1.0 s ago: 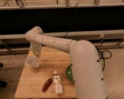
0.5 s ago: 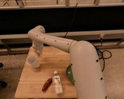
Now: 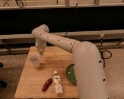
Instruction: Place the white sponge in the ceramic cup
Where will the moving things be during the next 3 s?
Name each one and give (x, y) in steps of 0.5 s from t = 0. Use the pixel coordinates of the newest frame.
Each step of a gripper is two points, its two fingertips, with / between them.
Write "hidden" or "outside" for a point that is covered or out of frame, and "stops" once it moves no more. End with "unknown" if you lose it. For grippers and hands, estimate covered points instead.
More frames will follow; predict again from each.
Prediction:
white sponge: (41, 52) (42, 50) (37, 52) (34, 55) (34, 55) (34, 56) (35, 58)
robot's right gripper: (41, 55)/(40, 55) (42, 52)/(41, 52) (39, 53)/(38, 53) (34, 57)/(33, 57) (36, 59)/(29, 59) (40, 57)/(25, 58) (40, 57)/(26, 58)

